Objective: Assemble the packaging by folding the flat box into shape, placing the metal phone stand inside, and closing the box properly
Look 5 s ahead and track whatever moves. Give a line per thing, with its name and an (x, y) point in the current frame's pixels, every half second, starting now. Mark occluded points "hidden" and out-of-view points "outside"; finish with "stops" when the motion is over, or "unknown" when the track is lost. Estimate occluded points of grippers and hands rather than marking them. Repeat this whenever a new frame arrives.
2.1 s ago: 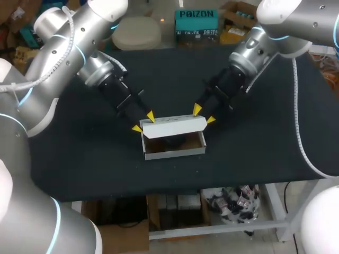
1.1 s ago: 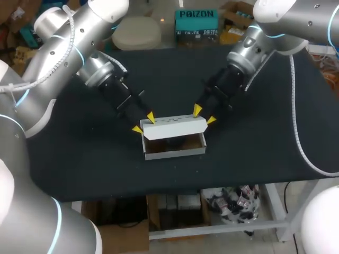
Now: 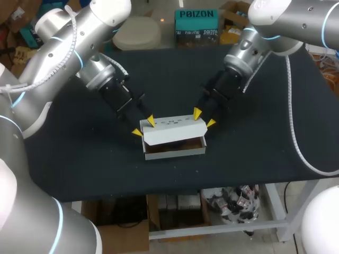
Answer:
robot's right gripper: (203, 122) (204, 123) (204, 123) (203, 124) (203, 122) (201, 120) (201, 120) (200, 119) (200, 119) (200, 117) (198, 116)

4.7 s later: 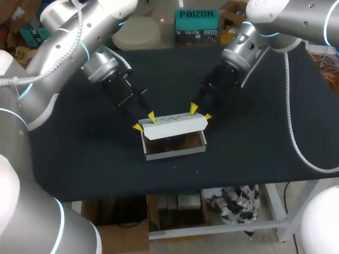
robot's left gripper: (146, 124) (145, 123) (145, 125) (145, 126) (144, 128) (144, 127) (144, 129) (143, 131) (142, 129) (142, 127) (140, 126)
robot's right gripper: (199, 116) (197, 117) (197, 119) (197, 120) (197, 120) (196, 120) stops

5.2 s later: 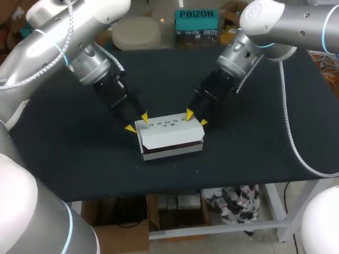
robot's left gripper: (138, 125) (136, 108) (145, 107) (150, 107) (153, 111) (155, 119) (153, 121) (155, 126) stops

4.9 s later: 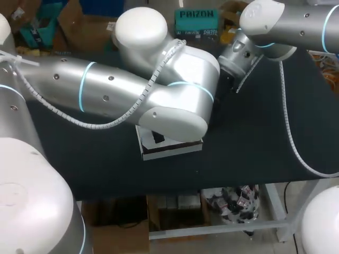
robot's left gripper: (155, 128) (158, 131) (157, 130) (158, 130) (159, 130) (159, 129) (161, 134) (162, 136) stops

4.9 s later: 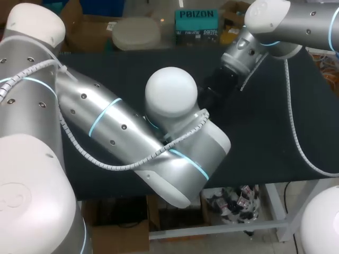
robot's left gripper: (161, 137) (161, 138) (161, 138) (161, 139) (161, 139) (160, 139) (153, 137) (148, 134) (145, 137) (145, 139) (146, 141)
robot's right gripper: (198, 119) (203, 116) (200, 122) (196, 128) (196, 128) (196, 129) (195, 129) (195, 129) (195, 129) (195, 130) (195, 134)

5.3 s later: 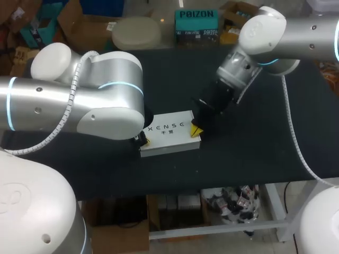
robot's left gripper: (146, 141) (146, 139) (146, 140) (151, 141) (154, 144) (157, 145) (161, 151) (166, 156) (171, 157) (170, 154) (168, 145)
robot's right gripper: (195, 133) (197, 131) (195, 130) (210, 109) (223, 99) (226, 97) (245, 94) (253, 95) (255, 94) (259, 94) (258, 95)

